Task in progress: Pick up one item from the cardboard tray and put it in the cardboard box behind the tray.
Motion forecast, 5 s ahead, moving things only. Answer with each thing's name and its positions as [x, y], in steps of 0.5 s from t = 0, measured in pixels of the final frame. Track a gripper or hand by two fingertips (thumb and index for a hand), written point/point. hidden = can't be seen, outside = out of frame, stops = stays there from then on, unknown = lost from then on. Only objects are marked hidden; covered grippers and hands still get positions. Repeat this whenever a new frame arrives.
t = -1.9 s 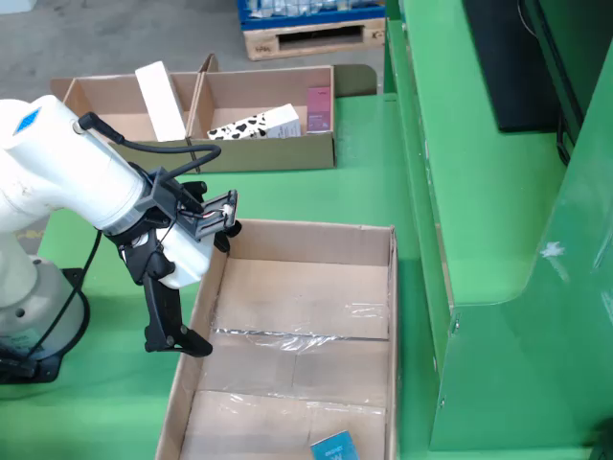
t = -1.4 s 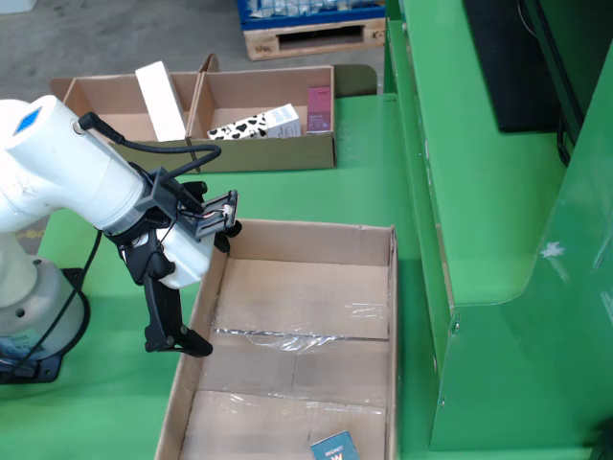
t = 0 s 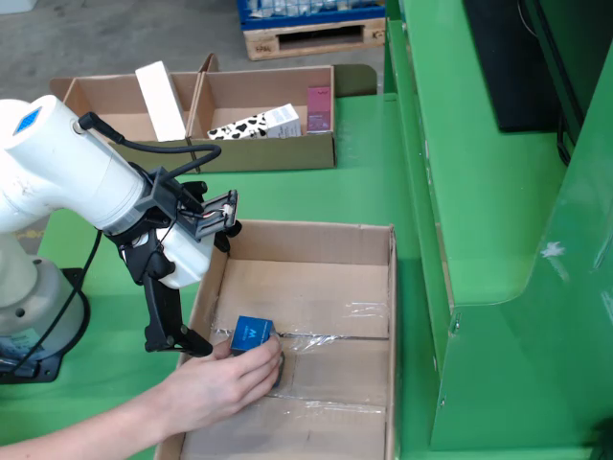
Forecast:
human hand: [233, 341]/[277, 339] [199, 356]/[252, 381] outside outside outside outside outside outside outside outside outside

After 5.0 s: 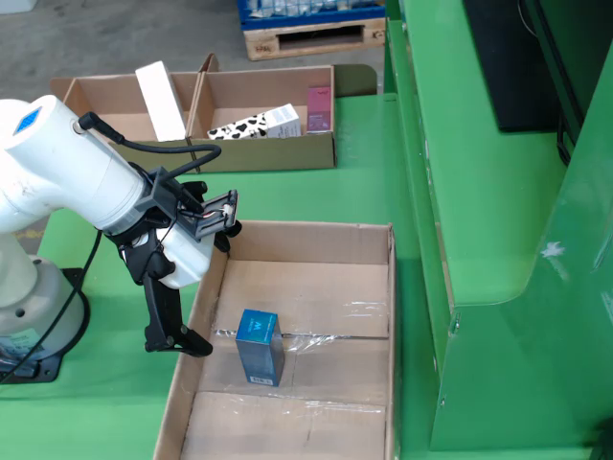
robot's right gripper: [223, 249]/[212, 340] [223, 249]/[212, 340] [223, 249]/[212, 340] [221, 253]/[213, 344] [226, 256]/[219, 343] [228, 259]/[221, 344] [237, 260]/[233, 344] [242, 260]/[238, 342] [242, 261]/[237, 343] [241, 264]/[236, 345] [241, 268]/[235, 349]

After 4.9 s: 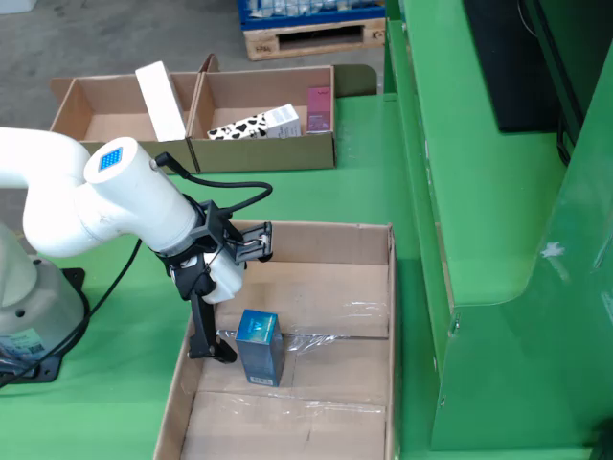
robot's right gripper: [241, 266]/[235, 347] [242, 273]/[235, 354] [249, 271]/[242, 353] [263, 270]/[258, 352] [268, 270]/[263, 352] [268, 270]/[263, 352] [268, 272]/[263, 354] [264, 278]/[260, 358] [263, 281]/[260, 360] [263, 281]/[260, 360] [265, 288]/[262, 358]

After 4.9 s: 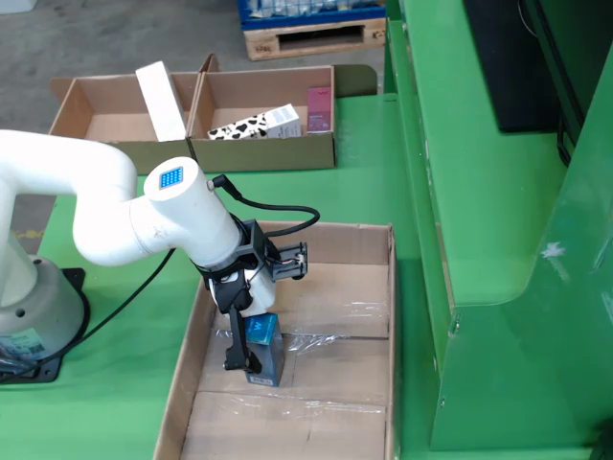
robot's right gripper: [264, 285]/[261, 359] [268, 300]/[266, 352] [269, 315]/[268, 346] stops

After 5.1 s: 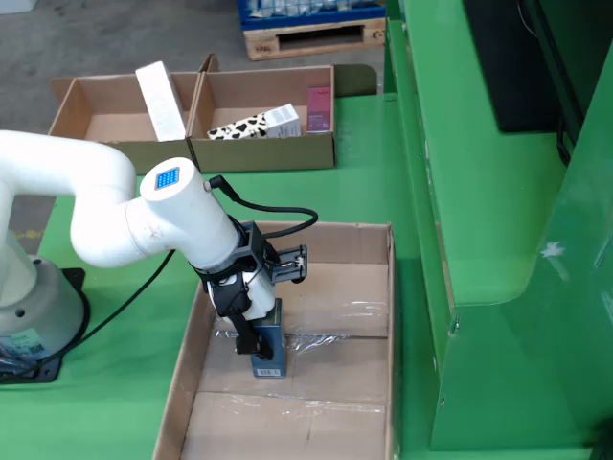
small blue carton: [266, 338] [267, 329] [270, 315] [268, 307] [270, 302] [290, 277] [311, 242] [311, 223] [310, 208] [310, 205] [303, 183]
robot's right gripper: [270, 315]/[269, 346] [272, 314]/[271, 346] [273, 296]/[275, 328] [272, 277]/[275, 309] [260, 294]/[261, 325] [287, 266]/[290, 298] [307, 222]/[312, 255] [305, 188]/[312, 222] [305, 188]/[312, 222] [305, 188]/[312, 221] [298, 171]/[308, 202]

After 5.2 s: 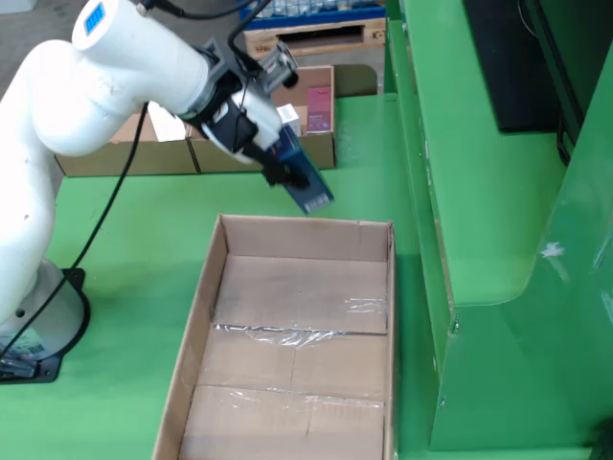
small blue carton: [298, 170] [280, 137] [263, 104] [230, 66] [212, 51] [193, 27] [182, 10] [167, 13] stops
robot's right gripper: [289, 152]/[303, 180] [266, 120]/[285, 143] [248, 89]/[271, 108] [213, 53]/[240, 66] [194, 39]/[222, 50] [175, 18]/[204, 25] [165, 1]/[194, 7] [148, 8]/[177, 14] [148, 9]/[177, 14] [148, 9]/[177, 14] [145, 17]/[174, 23]

